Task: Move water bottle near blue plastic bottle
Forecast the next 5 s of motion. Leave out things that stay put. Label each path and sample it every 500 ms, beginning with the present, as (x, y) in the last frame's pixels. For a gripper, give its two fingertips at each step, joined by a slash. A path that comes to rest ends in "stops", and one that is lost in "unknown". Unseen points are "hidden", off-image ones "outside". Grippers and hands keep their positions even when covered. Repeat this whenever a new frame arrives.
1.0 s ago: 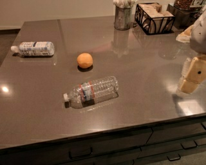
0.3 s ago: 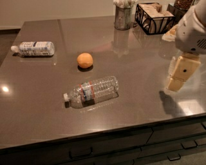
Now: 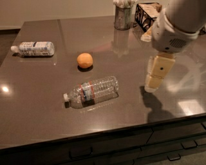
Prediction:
clear water bottle with red-edged label: (92, 91) (92, 91) (92, 91) (92, 91) (92, 91) (89, 91) (80, 88) (60, 82) (40, 77) (37, 70) (37, 66)
robot gripper with tan fingers: (149, 91)/(142, 39) (125, 94)/(114, 47) (109, 101)/(95, 57) (107, 106)/(93, 66) (105, 109)/(90, 75) (97, 101)/(94, 85) (87, 96)/(85, 81) (65, 91)/(65, 76) (43, 86)/(46, 72) (38, 78)/(42, 65) (37, 73)/(42, 61)

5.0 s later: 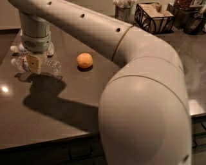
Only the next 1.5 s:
clear water bottle with red-edged label: (37, 66) (37, 64) (38, 62) (39, 61)
robot gripper with tan fingers: (37, 73)/(42, 61) (36, 71)/(42, 59) (37, 69)/(42, 57) (38, 68)/(43, 56)

